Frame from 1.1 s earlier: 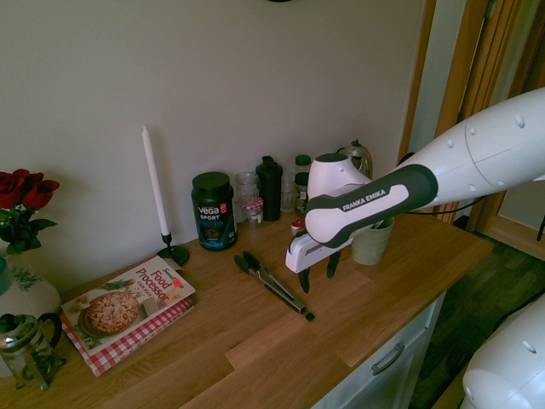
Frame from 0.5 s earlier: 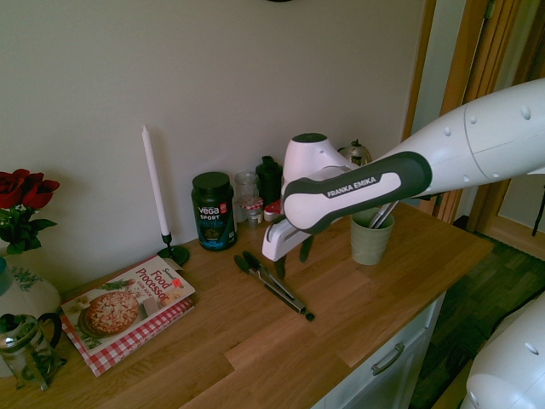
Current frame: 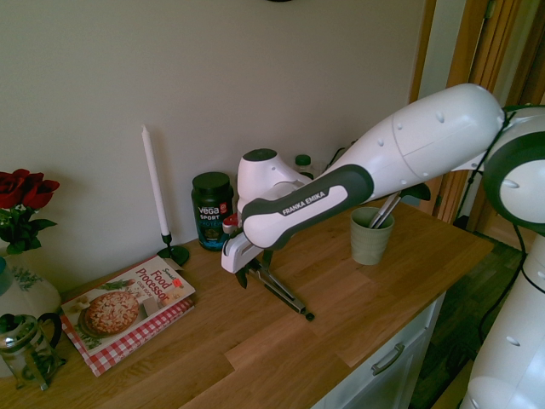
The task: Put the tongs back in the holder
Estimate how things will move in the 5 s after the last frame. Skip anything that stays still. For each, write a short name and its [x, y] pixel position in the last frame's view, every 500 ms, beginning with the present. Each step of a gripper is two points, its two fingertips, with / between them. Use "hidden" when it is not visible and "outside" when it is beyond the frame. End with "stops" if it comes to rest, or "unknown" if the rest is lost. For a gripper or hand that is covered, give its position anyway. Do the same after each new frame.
metal tongs with black tips: [272, 283] [272, 283] [272, 283] [272, 283] [273, 285] [270, 280] [265, 225] [316, 159] [361, 154] [371, 181] [369, 202]
robot gripper: [244, 288]/[266, 271] [243, 285]/[263, 269] [242, 288]/[264, 274] [246, 287]/[261, 276] [251, 282]/[257, 277] [248, 271]/[254, 266] [258, 213]/[265, 209] [311, 148]/[318, 144] [357, 143]/[364, 139] [367, 169]/[375, 164] [365, 190]/[373, 186]

